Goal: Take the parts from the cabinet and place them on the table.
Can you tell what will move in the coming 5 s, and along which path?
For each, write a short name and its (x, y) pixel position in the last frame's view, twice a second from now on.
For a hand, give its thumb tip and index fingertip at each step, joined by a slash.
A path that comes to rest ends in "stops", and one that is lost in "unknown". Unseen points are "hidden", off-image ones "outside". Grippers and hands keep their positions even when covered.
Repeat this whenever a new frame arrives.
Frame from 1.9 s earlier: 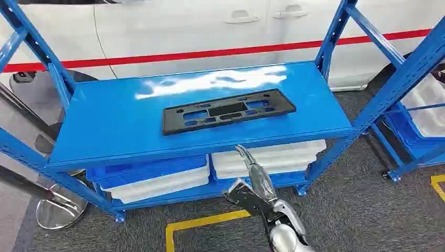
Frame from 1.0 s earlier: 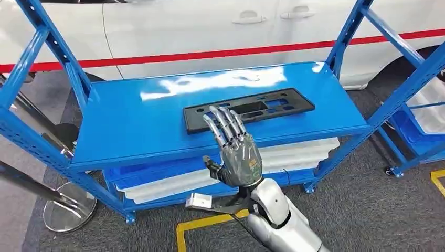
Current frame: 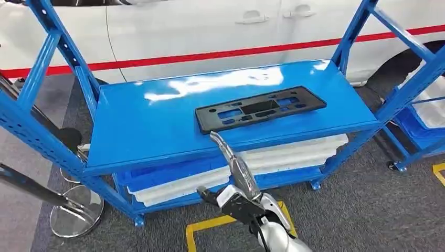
black license plate holder: (259, 109) (269, 109) (262, 109) (261, 108) (259, 108) (261, 113) (264, 123) (263, 141) (264, 141) (264, 138) (265, 134)
right robot hand: (199, 189)/(210, 134) (211, 184)/(211, 137) (199, 184)/(217, 131) (222, 172)/(234, 125) (246, 160)/(251, 120) (249, 162)/(250, 123) (247, 166)/(244, 127) (244, 170)/(240, 128) (240, 169)/(230, 126) (243, 159)/(234, 127) (246, 148)/(239, 128)

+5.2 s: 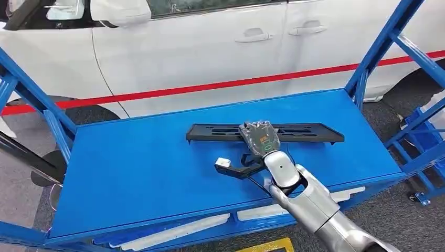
black license plate holder: (265, 133) (249, 155) (232, 176) (220, 195) (225, 201) (223, 200) (224, 201) (224, 199) (237, 215) (252, 234) (264, 246)
right robot hand: (247, 144)/(241, 128) (248, 142)/(242, 128) (250, 139)/(244, 129) (252, 138)/(246, 130) (254, 143)/(248, 135) (254, 143)/(248, 134) (255, 142)/(249, 135) (257, 144)/(251, 137) (260, 165)/(253, 159) (265, 192)/(259, 185) (272, 214)/(266, 207)

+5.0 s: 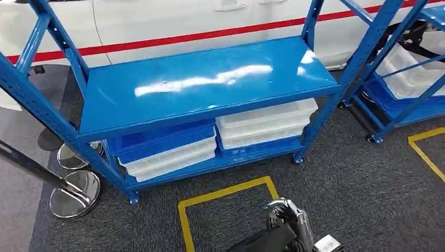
black license plate holder: (264, 246) (257, 246) (258, 246) (260, 246) (262, 245) (264, 243) (266, 242) (267, 240) (266, 238) (270, 238) (273, 239)
right robot hand: (272, 214)/(266, 207) (273, 215)/(266, 208) (276, 217)/(270, 210) (280, 217)/(274, 209) (284, 214)/(279, 207) (287, 212)/(282, 205) (290, 211)/(285, 204) (291, 209)/(286, 202) (292, 207)/(286, 200) (295, 208)/(290, 201) (298, 210)/(293, 203)

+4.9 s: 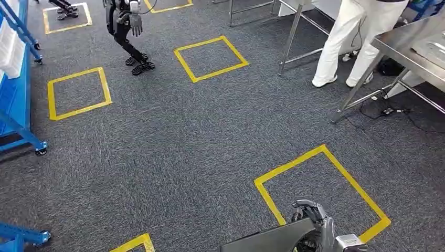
black license plate holder: (273, 240) (275, 237) (275, 236) (276, 235) (276, 235) (277, 234) (270, 235) (268, 236) (268, 238) (264, 237) (255, 233)
right robot hand: (298, 211)/(293, 204) (300, 206)/(296, 200) (300, 207)/(295, 201) (301, 207)/(297, 201) (302, 207)/(298, 201) (304, 207)/(298, 200) (300, 205)/(295, 198) (300, 208)/(295, 202) (298, 210)/(293, 203) (295, 214)/(290, 205) (284, 219)/(281, 209)

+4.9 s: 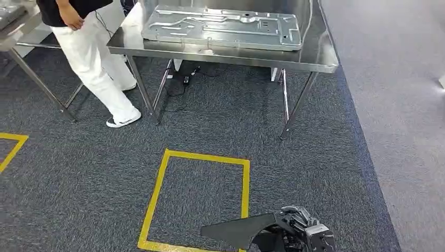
black license plate holder: (255, 233) (256, 233) (257, 219) (291, 194) (323, 167) (354, 136) (385, 106) (404, 57) (397, 39) (364, 64) (344, 75)
right robot hand: (284, 219)/(281, 209) (284, 220)/(282, 212) (289, 199)/(284, 186) (318, 176)/(314, 162) (345, 150)/(345, 135) (375, 118)/(382, 105) (408, 85)/(419, 74) outside outside (373, 35)/(387, 11) (346, 55)/(356, 34)

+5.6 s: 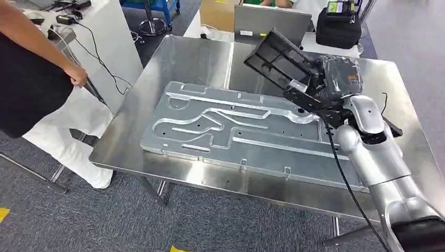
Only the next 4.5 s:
black license plate holder: (320, 89) (321, 102) (328, 115) (320, 122) (312, 128) (308, 129) (304, 129) (299, 126) (292, 110) (286, 94)
right robot hand: (313, 79)/(318, 61) (309, 90)/(307, 74) (306, 102)/(303, 84) (301, 112)/(298, 83) (295, 119)/(292, 81) (287, 118)/(283, 77) (280, 116)/(274, 73) (273, 117)/(267, 72) (268, 125)/(269, 81) (262, 134)/(271, 91)

